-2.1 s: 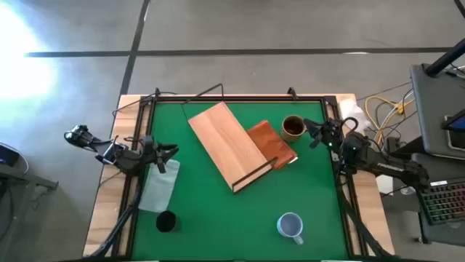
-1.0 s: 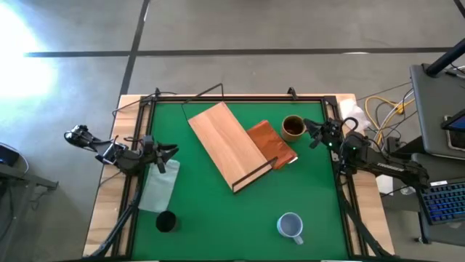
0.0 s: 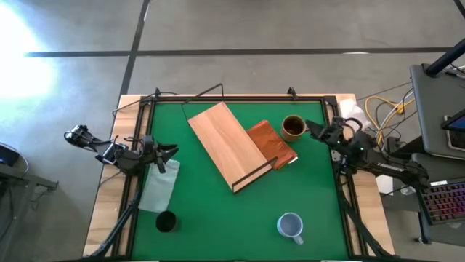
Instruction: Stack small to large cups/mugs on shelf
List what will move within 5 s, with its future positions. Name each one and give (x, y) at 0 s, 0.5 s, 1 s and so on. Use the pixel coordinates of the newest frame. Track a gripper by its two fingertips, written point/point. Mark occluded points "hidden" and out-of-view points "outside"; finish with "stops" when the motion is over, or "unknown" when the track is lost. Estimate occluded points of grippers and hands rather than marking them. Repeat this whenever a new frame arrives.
light blue mug: (290, 226) (290, 226) (290, 226) (290, 226) (290, 226) (290, 226) (288, 222) (274, 192) (253, 154) (246, 152) (242, 161)
robot's right gripper: (307, 120)/(307, 120) (353, 101)/(353, 101) (313, 131)/(313, 130) (323, 182)/(325, 179) (301, 213)/(304, 208) (294, 219)/(300, 212) (293, 216)/(295, 213) (279, 189)/(279, 189) (245, 131)/(245, 131) (238, 146)/(238, 146) (235, 159)/(235, 159)

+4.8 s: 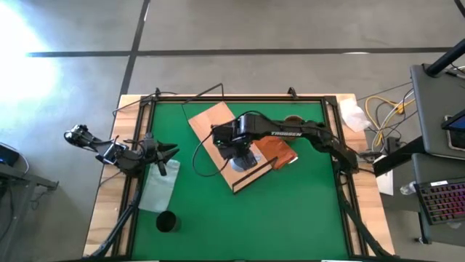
robot's left gripper: (177, 146)/(179, 150) (177, 146)/(179, 150) (177, 146)/(179, 150) (177, 146)/(179, 150) (177, 146)/(179, 150) (175, 138)/(176, 140) (165, 125)/(164, 126) (185, 143)/(185, 143) (189, 143)/(189, 143) stops
robot's right gripper: (236, 153)/(236, 153) (237, 158)/(237, 158) (237, 159)/(235, 156) (233, 155)/(231, 150) (238, 154)/(239, 147) (261, 135)/(263, 133) (272, 138)/(273, 138) (264, 149)/(264, 149) (261, 163)/(261, 163) (256, 165)/(257, 165) (253, 165)/(253, 165)

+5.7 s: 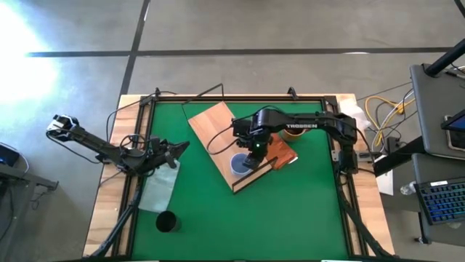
brown ceramic mug: (294, 128) (294, 128) (294, 128) (294, 128) (294, 128) (294, 128) (294, 128) (293, 126) (292, 124) (283, 120) (258, 121)
robot's left gripper: (189, 142)/(189, 142) (188, 140)/(188, 140) (181, 132)/(181, 132) (183, 129)/(184, 133) (186, 130)/(186, 132) (190, 136)/(190, 137) stops
robot's right gripper: (254, 166)/(254, 166) (239, 146)/(239, 146) (228, 117)/(228, 117) (229, 118)/(230, 112) (260, 118)/(263, 112) (290, 108)/(295, 104) (300, 120)/(307, 116) (296, 126)/(302, 121) (295, 116)/(296, 116) (288, 114)/(289, 113) (261, 111)/(262, 111)

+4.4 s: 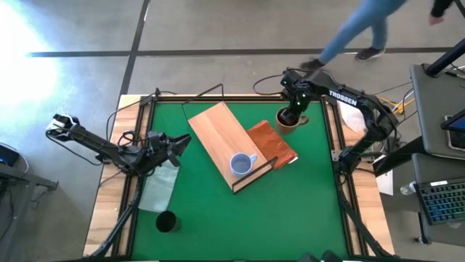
brown ceramic mug: (288, 120) (263, 119) (242, 130) (228, 142) stops
robot's left gripper: (189, 134)/(190, 136) (189, 135)/(191, 137) (191, 137)/(192, 139) (193, 142)/(195, 144) (194, 143)/(195, 145) (194, 143)/(195, 145) (194, 143)/(195, 145) (191, 140)/(191, 142) (198, 159)/(199, 162) (195, 177)/(195, 180) (196, 186)/(196, 189)
robot's right gripper: (291, 115)/(291, 114) (266, 110)/(267, 110) (247, 125)/(247, 124) (230, 133)/(230, 133) (230, 130)/(230, 129) (229, 132)/(230, 130) (226, 130)/(228, 126) (229, 120)/(232, 115) (246, 101)/(250, 95) (267, 109)/(270, 103) (268, 109)/(271, 102)

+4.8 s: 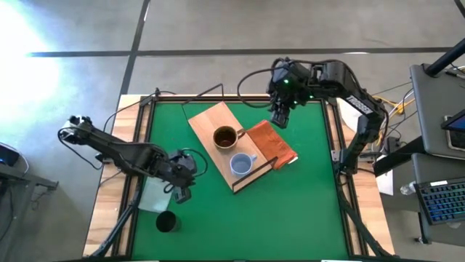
black cup: (168, 222) (168, 222) (168, 222) (168, 222) (168, 222) (168, 222) (168, 222) (170, 221) (181, 208) (197, 174) (198, 145)
robot's left gripper: (196, 181)/(196, 184) (185, 188)/(186, 193) (166, 208)/(166, 216) (165, 210)/(166, 219) (169, 211)/(170, 219) (170, 215)/(170, 215) (170, 215)/(170, 215) (171, 215)/(171, 215) (179, 203)/(179, 203) (184, 165)/(184, 165) (187, 140)/(187, 140)

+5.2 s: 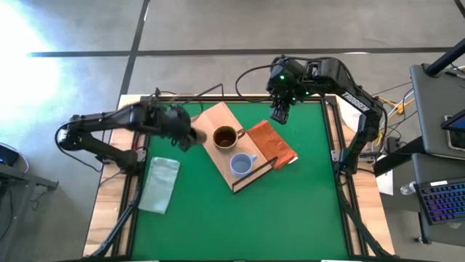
black cup: (195, 136) (201, 115) (206, 111) (209, 111) stops
robot's left gripper: (185, 128)/(185, 128) (193, 105)/(193, 105) (202, 97)/(202, 97) (204, 101)/(204, 101) (205, 102)/(205, 102) (207, 104)/(207, 104) (205, 102)/(208, 104) (199, 92)/(202, 95) (216, 115)/(215, 121) (199, 133)/(198, 138) (183, 141)/(182, 145)
robot's right gripper: (271, 106)/(274, 99) (268, 106)/(272, 100) (264, 117)/(268, 111) (261, 120)/(264, 114) (259, 119)/(263, 113) (259, 119)/(263, 113) (259, 119)/(262, 113) (251, 106)/(254, 99) (265, 124)/(263, 117) (287, 134)/(285, 127) (312, 137)/(309, 130)

